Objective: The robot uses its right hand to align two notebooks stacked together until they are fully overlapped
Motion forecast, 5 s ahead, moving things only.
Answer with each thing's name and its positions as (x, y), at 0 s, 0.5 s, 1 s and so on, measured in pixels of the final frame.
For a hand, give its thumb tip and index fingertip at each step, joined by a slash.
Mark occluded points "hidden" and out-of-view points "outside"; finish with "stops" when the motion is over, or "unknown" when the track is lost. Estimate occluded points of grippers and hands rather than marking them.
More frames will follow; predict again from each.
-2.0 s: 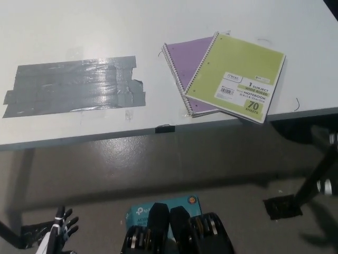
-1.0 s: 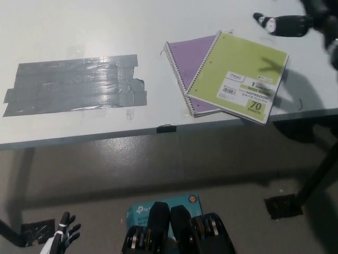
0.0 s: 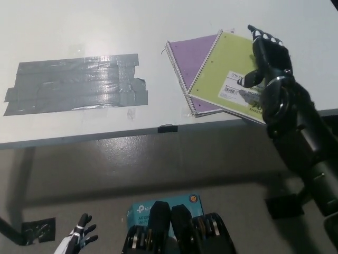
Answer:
green spiral notebook: (242, 74) (242, 74) (239, 71) (240, 71) (234, 75) (230, 78) (227, 80) (223, 77) (221, 75) (219, 74) (216, 72)
left robot hand: (86, 214)/(91, 216) (86, 213)/(91, 216) (86, 213)/(91, 216) (86, 213)/(91, 216) (92, 213)/(99, 215) (94, 213)/(100, 215) (95, 213)/(101, 215) (97, 213)/(104, 214) (98, 211)/(104, 213) (99, 210)/(105, 212) (101, 209)/(106, 210)
right robot hand: (238, 82)/(249, 26) (238, 93)/(257, 45) (234, 93)/(241, 64) (237, 93)/(238, 75) (235, 97)/(233, 80) (238, 103)/(230, 86) (244, 108)/(231, 89) (244, 105)/(229, 85) (243, 102)/(227, 83) (240, 99)/(225, 81) (238, 97)/(224, 80)

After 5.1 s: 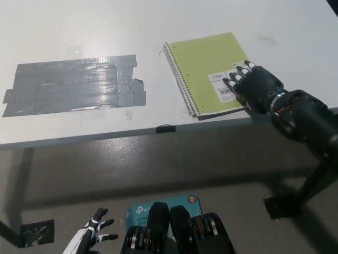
green spiral notebook: (216, 72) (212, 69) (217, 68) (220, 68) (220, 68) (222, 68) (222, 69) (216, 70) (221, 70) stops
left robot hand: (101, 208)/(107, 210) (101, 208)/(107, 209) (100, 209)/(107, 210) (100, 213)/(106, 214) (98, 222)/(104, 224) (97, 230)/(102, 233) (95, 230)/(100, 233) (87, 228)/(93, 232) (83, 229)/(89, 232) (75, 229)/(81, 233) (47, 228)/(60, 233)
right robot hand: (238, 96)/(223, 79) (230, 94)/(219, 77) (232, 94)/(223, 76) (233, 93)/(222, 74) (238, 75)/(214, 48) (255, 44)/(218, 0) (262, 57)/(240, 0) outside outside (321, 230)/(335, 195) (304, 238)/(324, 198)

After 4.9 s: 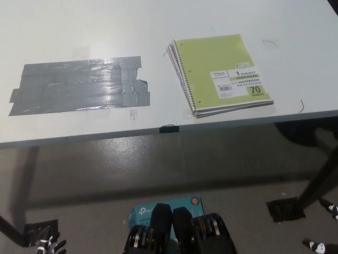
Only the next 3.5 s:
left robot hand: (48, 228)/(59, 233) (46, 229)/(65, 233) (24, 230)/(55, 225) (1, 233)/(38, 218) (18, 235)/(52, 224) (40, 239)/(73, 237) (19, 244)/(55, 237) (0, 243)/(39, 230)
right robot hand: (303, 242)/(321, 201) (308, 222)/(337, 188) (315, 214)/(337, 185) outside (309, 246)/(321, 202) (295, 239)/(319, 197) (311, 250)/(327, 213) (320, 253)/(325, 231)

